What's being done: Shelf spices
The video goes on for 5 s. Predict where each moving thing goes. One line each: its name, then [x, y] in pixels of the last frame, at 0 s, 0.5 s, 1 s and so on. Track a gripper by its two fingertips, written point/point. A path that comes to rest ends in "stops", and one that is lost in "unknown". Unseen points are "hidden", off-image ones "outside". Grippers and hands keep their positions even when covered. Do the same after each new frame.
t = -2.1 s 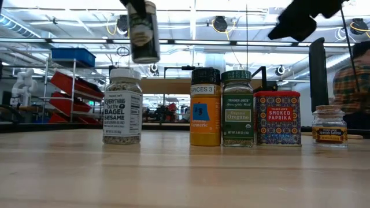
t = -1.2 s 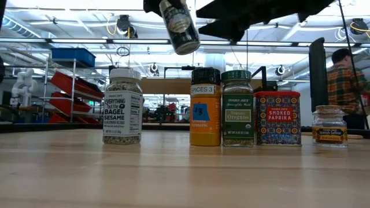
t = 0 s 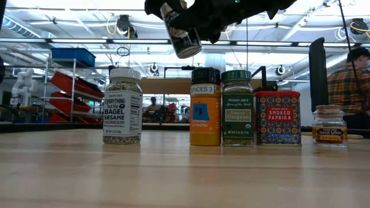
dark spice jar with gold lid: [180, 29] [184, 39] [208, 27] [230, 40] [231, 51] [233, 61] [237, 67] [241, 66] stops
robot's left gripper: [175, 26]/[179, 13] [183, 14]/outside outside [155, 4]/outside [161, 1]/outside [161, 1]/outside [161, 1]/outside [161, 1]/outside [161, 1]/outside [161, 1]/outside outside
robot's right gripper: [173, 25]/[177, 35] [177, 36]/[180, 44] [201, 26]/[204, 33] [224, 35]/[223, 42] [226, 54]/[224, 60] [226, 63]/[226, 67] [230, 68]/[230, 72] [236, 66]/[236, 71] [236, 64]/[236, 70] [235, 47]/[236, 54] outside/[250, 5]

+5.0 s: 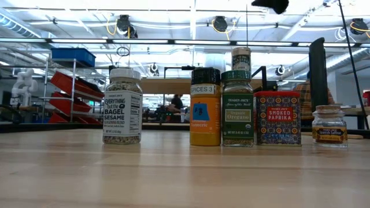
bagel sesame seasoning jar: [123, 106] [123, 106] [123, 106] [123, 106] [123, 106] [133, 69] [160, 28] [190, 9] [199, 21] [203, 17] [206, 14]
robot's left gripper: outside [150, 26]/[148, 13] [134, 64]/[116, 59] [134, 94]/[106, 97] [130, 96]/[112, 98] [125, 74]/[111, 73] [171, 18]/[168, 9] [184, 14]/[187, 4] [194, 24]/[196, 13] [197, 16]/[198, 4] [202, 19]/[201, 8]
robot's right gripper: outside/[250, 5] outside outside outside outside/[272, 0] outside/[277, 0] outside/[287, 1] outside/[272, 12] outside [212, 13]/[213, 24] [206, 26]/[207, 34]

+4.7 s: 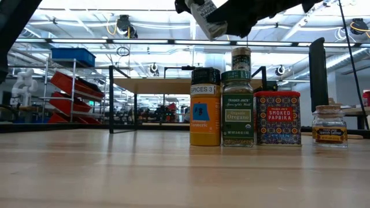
robot's left gripper: [201, 16]/[201, 4] [201, 20]/[201, 11] outside outside outside outside outside outside outside outside outside
robot's right gripper: [208, 19]/[209, 30] [207, 27]/[207, 33] [207, 28]/[207, 34] outside/[214, 9] outside outside outside outside outside outside outside

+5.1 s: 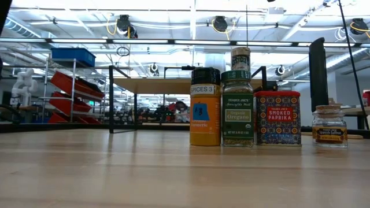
bagel sesame seasoning jar: hidden [232, 1] [232, 5] [234, 9] [234, 9] [235, 12] [238, 12] [225, 10] [214, 38] [219, 45] [216, 55]
robot's left gripper: outside outside [230, 5]/outside [231, 10]/outside [231, 10]/outside [227, 8]/outside outside outside outside outside outside
robot's right gripper: outside outside outside outside outside outside/[235, 1] outside/[238, 5] outside [214, 27]/[212, 32] [218, 35]/[216, 39] [214, 44]/[213, 49]

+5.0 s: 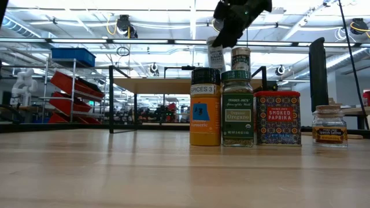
bagel sesame seasoning jar: [216, 55] [218, 61] [219, 64] [219, 65] stops
robot's left gripper: outside outside outside outside outside outside outside [194, 22]/[201, 12] [209, 49]/[211, 38] [213, 79]/[212, 74] [212, 88]/[211, 88]
robot's right gripper: [214, 44]/[213, 49] [216, 53]/[215, 57] [216, 53]/[215, 57] [216, 57]/[215, 62] [220, 58]/[218, 61] [231, 27]/[230, 33] outside [301, 5]/[282, 24] [300, 10]/[280, 28] [301, 12]/[281, 30] [302, 14]/[282, 31]

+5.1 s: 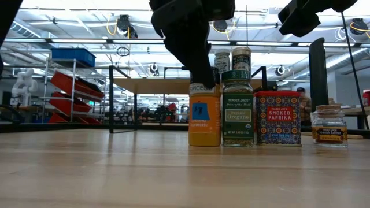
orange turmeric bottle: [204, 107] [193, 106] [188, 66] [183, 26] [179, 21] [189, 31] [195, 46] [197, 61] [198, 65] stops
robot's left gripper: [212, 87]/[210, 87] [204, 86]/[201, 84] [202, 30]/[201, 19] outside [183, 12]/[185, 7] [194, 17]/[199, 11] [196, 40]/[199, 35] [199, 55]/[202, 51] [201, 57]/[204, 53] [203, 55]/[208, 51] [199, 35]/[203, 29]

